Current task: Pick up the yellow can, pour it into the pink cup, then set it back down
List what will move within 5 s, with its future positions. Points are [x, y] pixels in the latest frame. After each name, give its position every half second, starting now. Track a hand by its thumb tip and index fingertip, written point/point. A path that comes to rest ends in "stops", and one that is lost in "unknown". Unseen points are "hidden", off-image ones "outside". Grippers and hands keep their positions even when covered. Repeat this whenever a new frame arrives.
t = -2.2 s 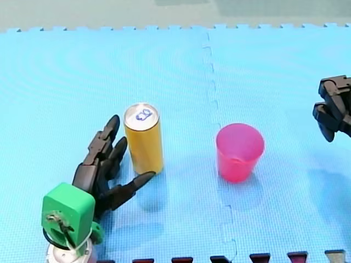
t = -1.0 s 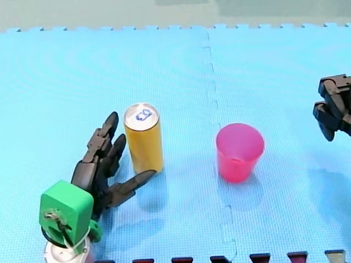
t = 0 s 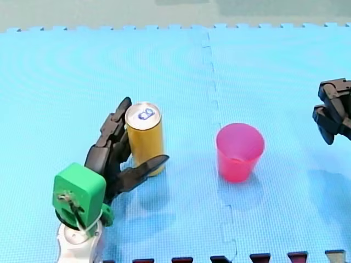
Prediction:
yellow can: [146, 139] [157, 139] stops
left robot hand: [167, 157]/[128, 98] [174, 153]/[138, 96] [173, 153]/[138, 96] [172, 163]/[141, 103] [170, 171]/[143, 109] [167, 174]/[142, 113] [167, 168]/[143, 108] [175, 155]/[149, 97] [177, 154]/[154, 98] [178, 156]/[155, 100] [177, 160]/[152, 103]
right robot hand: [342, 124]/[330, 144] [343, 125]/[331, 145] [344, 126]/[332, 146] [344, 126]/[331, 145] [344, 126]/[332, 145] [345, 126]/[334, 146] [346, 127]/[335, 147] [345, 128]/[334, 148] [345, 130]/[334, 150] stops

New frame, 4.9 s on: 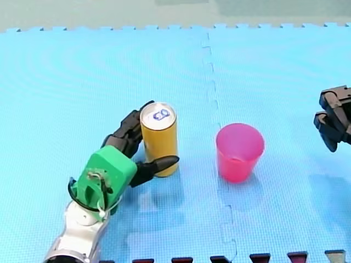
left robot hand: [178, 159]/[154, 102] [173, 163]/[148, 104] [171, 152]/[143, 97] [172, 149]/[145, 96] [174, 149]/[151, 98] [176, 150]/[157, 100] [174, 145]/[154, 96] [176, 146]/[156, 98] [178, 150]/[158, 100] [178, 147]/[157, 102] [174, 139]/[153, 106]

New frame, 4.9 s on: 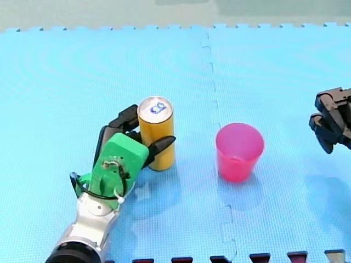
yellow can: [157, 133] [152, 135] [150, 134] [160, 108] [168, 106] [170, 103] [172, 95] [175, 92] [182, 86] [189, 82] [191, 85]
left robot hand: [174, 138]/[154, 105] [170, 143]/[149, 108] [167, 141]/[146, 107] [178, 118]/[155, 83] [184, 115]/[166, 77] [187, 115]/[171, 75] [190, 109]/[176, 66] [192, 107]/[181, 62] [200, 103]/[192, 56] [207, 101]/[201, 52] [207, 107]/[203, 57]
right robot hand: [341, 133]/[329, 153] [341, 134]/[330, 153] [339, 134]/[327, 153] [338, 134]/[326, 154] [334, 135]/[323, 155] [332, 137]/[321, 156] [329, 137]/[318, 156] [329, 136]/[317, 155] stops

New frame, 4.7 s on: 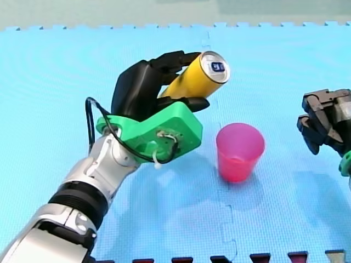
yellow can: [190, 84] [192, 86] [193, 88] [192, 90] [192, 84] [197, 78] [200, 80] [197, 85] [193, 89] [190, 87] [184, 83]
left robot hand: [208, 104]/[202, 54] [206, 108]/[204, 58] [204, 113]/[205, 62] [201, 115]/[206, 64] [201, 110]/[207, 58] [206, 105]/[213, 51] [207, 108]/[218, 54] [204, 112]/[218, 60] [200, 115]/[216, 65] [198, 113]/[211, 62] [194, 106]/[198, 53]

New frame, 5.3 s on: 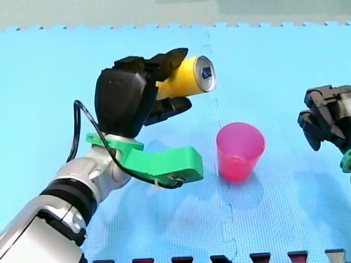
yellow can: [178, 83] [173, 86] [154, 95] [149, 107] [138, 111] [140, 114] [140, 117] [127, 123] [130, 127] [139, 131] [143, 131]
left robot hand: [190, 103]/[186, 50] [186, 107]/[180, 53] [174, 111]/[151, 64] [168, 120]/[144, 76] [154, 116]/[124, 81] [154, 118]/[124, 85] [155, 122]/[125, 88] [144, 129]/[114, 93] [146, 133]/[116, 98] [151, 134]/[123, 106] [155, 134]/[127, 106]
right robot hand: [328, 131]/[316, 150] [330, 130]/[318, 149] [331, 130]/[320, 149] [333, 130]/[321, 150] [334, 130]/[322, 150] [335, 130]/[324, 149] [337, 129]/[326, 149] [341, 128]/[329, 148] [346, 127]/[335, 146] [349, 126]/[339, 146] [350, 125]/[341, 145]

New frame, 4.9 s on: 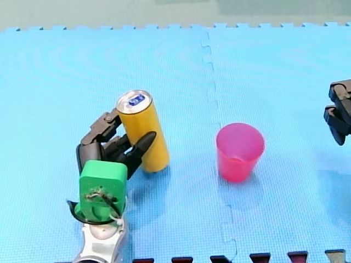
yellow can: [143, 131] [143, 133] [146, 136] [147, 137] [148, 137] [153, 141] [144, 137] [140, 136] stops
left robot hand: [155, 133]/[127, 106] [157, 136]/[129, 106] [159, 139]/[131, 110] [159, 139]/[131, 112] [164, 142]/[132, 109] [173, 152]/[144, 110] [172, 151]/[124, 94] [168, 144]/[111, 90] [164, 138]/[104, 89] [152, 139]/[91, 91] [143, 153]/[82, 101]
right robot hand: [350, 125]/[341, 145] [350, 125]/[341, 144] [350, 125]/[344, 144] [350, 125]/[347, 144] [350, 125]/[348, 144] [350, 125]/[347, 145] [350, 125]/[348, 145] [350, 125]/[349, 144] [350, 125]/[349, 144] [350, 126]/[347, 145] [350, 127]/[342, 147]

